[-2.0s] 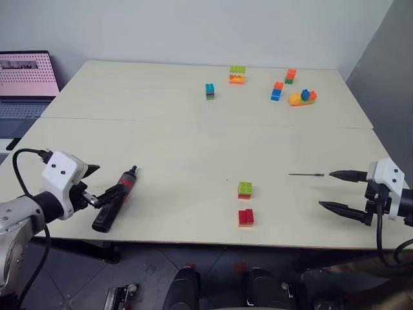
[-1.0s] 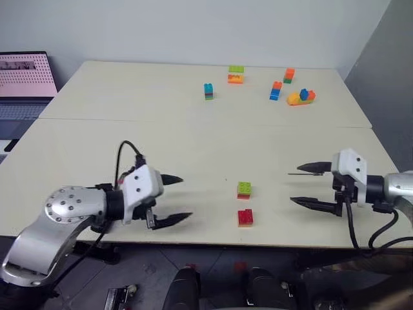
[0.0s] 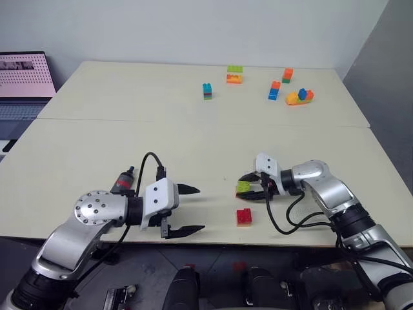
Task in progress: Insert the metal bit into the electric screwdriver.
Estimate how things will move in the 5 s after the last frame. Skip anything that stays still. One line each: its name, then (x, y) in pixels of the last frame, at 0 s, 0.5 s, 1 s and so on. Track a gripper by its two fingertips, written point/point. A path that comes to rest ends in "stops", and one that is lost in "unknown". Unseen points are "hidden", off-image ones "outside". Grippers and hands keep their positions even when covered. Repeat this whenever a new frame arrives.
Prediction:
green, red and orange block stack: (243, 189) (284, 175) (335, 159) (343, 155) (348, 157) (348, 157) (348, 157) (351, 158) (345, 156) (348, 157) (350, 158)
red and orange block stack: (244, 217) (242, 217) (240, 216) (239, 216) (242, 216) (242, 216) (241, 216) (308, 178) (352, 176) hidden hidden
black electric screwdriver: (112, 201) (110, 202) (108, 204) (105, 206) (108, 204) stops
left gripper: (201, 191)/(206, 227) (219, 181)/(225, 216) (240, 169)/(248, 204) (224, 173)/(231, 206) (200, 189)/(204, 225) (203, 213)/(203, 254) (208, 209)/(209, 251) (230, 185)/(235, 224) (259, 183)/(263, 223) (208, 175)/(220, 201) (145, 166)/(165, 175)
right gripper: (238, 180)/(236, 195) (280, 169)/(277, 180) (330, 156)/(328, 163) (346, 146)/(338, 147) (289, 166)/(282, 194) (251, 200)/(253, 228) (241, 207)/(240, 223) (308, 173)/(301, 182) (350, 172)/(345, 179) (323, 167)/(317, 184) (287, 161)/(281, 189)

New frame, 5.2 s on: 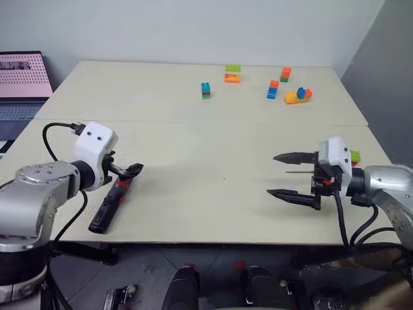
black electric screwdriver: (111, 202) (108, 203) (106, 203) (106, 203) (121, 195) (196, 159) (240, 144) (235, 156) (232, 158) stops
left gripper: (119, 163)/(143, 165) (108, 166)/(131, 170) (112, 174)/(136, 183) (115, 175)/(134, 181) (132, 168)/(146, 173) (207, 131)/(220, 138) (249, 118)/(261, 126) (240, 133)/(251, 141) (235, 136)/(246, 146) stops
right gripper: (273, 158)/(267, 191) (260, 163)/(259, 197) (248, 170)/(252, 207) (246, 172)/(251, 209) (250, 169)/(252, 207) (268, 154)/(264, 191) (281, 143)/(271, 179) (286, 144)/(278, 178) (295, 156)/(294, 182) (297, 162)/(297, 178) (299, 169)/(299, 175)

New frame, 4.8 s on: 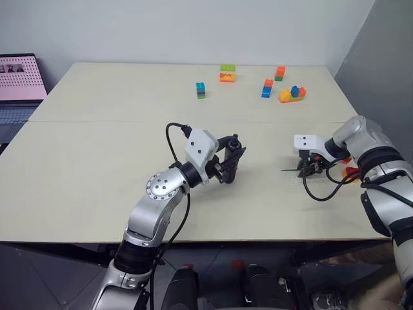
metal bit: (298, 170) (294, 160) (275, 124) (257, 95) (251, 90) (241, 94) (232, 98) (229, 103) (229, 106) (227, 107) (232, 107)
left gripper: (236, 138)/(247, 147) (236, 137)/(246, 145) (234, 134)/(244, 142) (232, 134)/(242, 142) (231, 133)/(242, 140) (229, 133)/(240, 139) stops
right gripper: (299, 166)/(299, 176) (294, 158)/(293, 161) (274, 124)/(273, 127) (255, 97)/(254, 100) (249, 93)/(248, 96) (240, 96)/(239, 99) (231, 100)/(230, 103) (228, 104)/(226, 107) (228, 108)/(226, 111) (226, 112)/(225, 116) (229, 115)/(228, 118)

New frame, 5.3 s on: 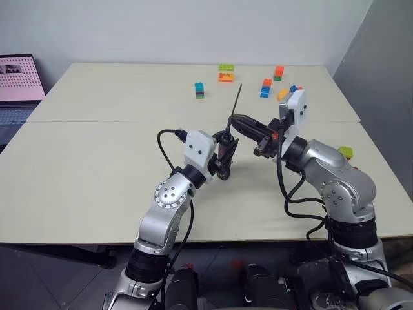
black electric screwdriver: (225, 154) (225, 155) (226, 156) (226, 156) (226, 156) (226, 157) (226, 157) (227, 157) (205, 138) (192, 143) (194, 154)
metal bit: (234, 107) (237, 111) (238, 112) (235, 111) (234, 111) (232, 111) (231, 113) (234, 114) (231, 100) (238, 138) (246, 169)
left gripper: (227, 132)/(239, 139) (227, 132)/(239, 139) (228, 133)/(240, 141) (229, 134)/(241, 141) (229, 134)/(240, 142) (229, 134)/(240, 143) (229, 135)/(240, 143) (230, 135)/(241, 143) (217, 119)/(226, 128) (214, 137)/(217, 149) (221, 155)/(221, 173)
right gripper: (230, 116)/(230, 119) (232, 118)/(231, 122) (233, 119)/(232, 123) (231, 119)/(230, 122) (230, 119)/(229, 123) (229, 119)/(228, 123) (228, 123)/(228, 126) (237, 122)/(235, 131) (275, 119)/(269, 138) (289, 137)/(284, 160) (281, 150)/(278, 175)

